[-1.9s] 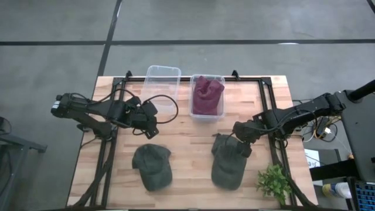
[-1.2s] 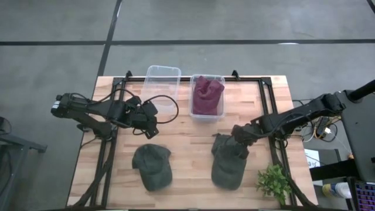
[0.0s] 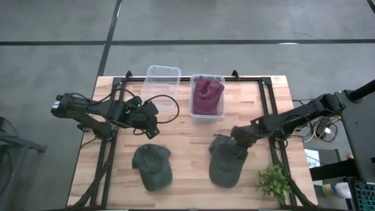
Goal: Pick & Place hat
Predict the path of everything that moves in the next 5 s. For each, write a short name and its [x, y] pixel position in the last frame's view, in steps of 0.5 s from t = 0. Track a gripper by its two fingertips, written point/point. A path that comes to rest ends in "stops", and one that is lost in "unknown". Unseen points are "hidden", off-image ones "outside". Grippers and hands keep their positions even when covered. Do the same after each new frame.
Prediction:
dark green baseball cap: [227, 161] [218, 134] [208, 108] [196, 103] [182, 102] [174, 100] [170, 99] [169, 99] [169, 97] [168, 93] [166, 93]
robot's left gripper: [153, 112]/[157, 119] [157, 112]/[160, 119] [169, 100]/[172, 108] [172, 87]/[176, 96] [172, 90]/[175, 99] [168, 88]/[172, 97] [170, 88]/[174, 97] [174, 90]/[177, 99] [174, 86]/[176, 89] [172, 84]/[172, 84] [166, 79]/[166, 79]
robot's right gripper: [236, 151]/[236, 150] [230, 132]/[230, 132] [223, 109]/[223, 108] [207, 105]/[207, 105] [194, 96]/[194, 96] [183, 90]/[183, 90] [180, 90]/[180, 90] [177, 93]/[177, 92] [178, 94]/[178, 94] [178, 95]/[178, 95] [180, 94]/[180, 91]

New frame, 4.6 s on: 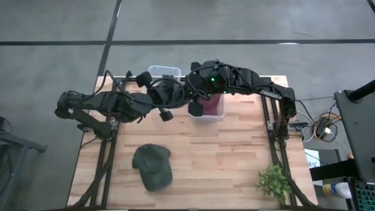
dark green baseball cap: [168, 93] [165, 93] [164, 88] [163, 83] [162, 81] [163, 86] [163, 88] stops
robot's left gripper: [171, 83]/[171, 83] [163, 77]/[163, 77] [157, 67]/[157, 67] [159, 61]/[159, 61] [161, 69]/[161, 69] [163, 77]/[163, 77] [159, 73]/[159, 73] [158, 80]/[158, 80] [155, 70]/[158, 73] [162, 66]/[165, 70] [162, 85]/[165, 88]
robot's right gripper: [178, 95]/[178, 95] [181, 95]/[181, 91] [192, 97]/[193, 90] [218, 103]/[218, 97] [229, 110]/[228, 103] [237, 114]/[236, 108] [238, 117]/[236, 111] [238, 117]/[236, 111] [238, 117]/[235, 111] [237, 117]/[235, 111] [233, 120]/[230, 114]

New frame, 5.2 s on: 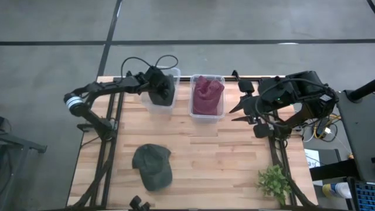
robot's left gripper: [163, 84]/[167, 87] [159, 65]/[163, 68] [153, 85]/[156, 91] [159, 108]/[162, 114] [159, 129]/[162, 134] [144, 143]/[148, 148] [142, 146]/[146, 149] [142, 146]/[146, 149] [142, 144]/[146, 147] [143, 144]/[148, 148] [144, 147]/[148, 150]
robot's right gripper: [232, 121]/[230, 114] [232, 121]/[230, 114] [240, 113]/[237, 107] [242, 110]/[240, 104] [240, 114]/[239, 109] [235, 119]/[233, 114] stops

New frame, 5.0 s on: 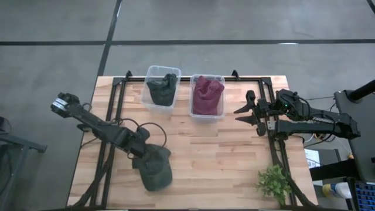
dark green baseball cap: [153, 166] [153, 166] [151, 165] [150, 162] [150, 138] [156, 103] [158, 79] [164, 82] [168, 76] [163, 76] [161, 77]
robot's left gripper: [144, 147]/[148, 150] [145, 150]/[149, 153] [141, 152]/[143, 154] [142, 148]/[143, 148] [142, 130]/[143, 131] [142, 97]/[143, 97] [146, 68]/[147, 69] [153, 62]/[153, 63] [156, 60]/[157, 61] [156, 64]/[157, 65] [152, 63]/[152, 63]

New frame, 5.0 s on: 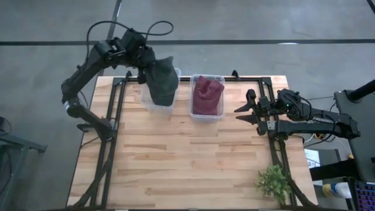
dark green baseball cap: [161, 77] [158, 78] [157, 82] [159, 85] [161, 87] [161, 88] [162, 87] [159, 85] stops
robot's left gripper: [152, 63]/[152, 63] [148, 62]/[148, 63] [153, 71]/[153, 71] [161, 81]/[161, 82] [162, 81]/[162, 82] [162, 83]/[163, 84] [162, 74]/[163, 76] [151, 64]/[155, 70] [157, 67]/[161, 74] [151, 57]/[156, 63] [154, 68]/[159, 74]

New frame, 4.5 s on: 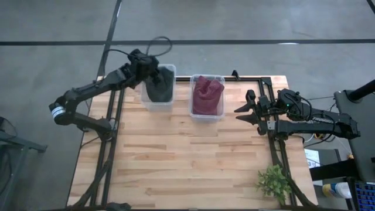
dark green baseball cap: [160, 87] [160, 87] [160, 87] [160, 87] [160, 88] [161, 88] [164, 91] [169, 97] stops
dark green baseball cap: [159, 84] [159, 84] [159, 84] [159, 84] [159, 85] [160, 86] [163, 89] [169, 94] stops
clear plastic bin: [158, 87] [158, 87] [158, 87] [158, 87] [158, 88] [159, 88] [163, 91] [168, 94] stops
robot's left gripper: [151, 57]/[156, 63] [154, 68]/[159, 74] [136, 61]/[144, 64] [140, 62]/[146, 62] [145, 63]/[151, 64] [145, 68]/[151, 69] [151, 76]/[156, 75] [157, 80]/[162, 79] [158, 82]/[164, 81] [152, 75]/[158, 74] [143, 95]/[150, 94]

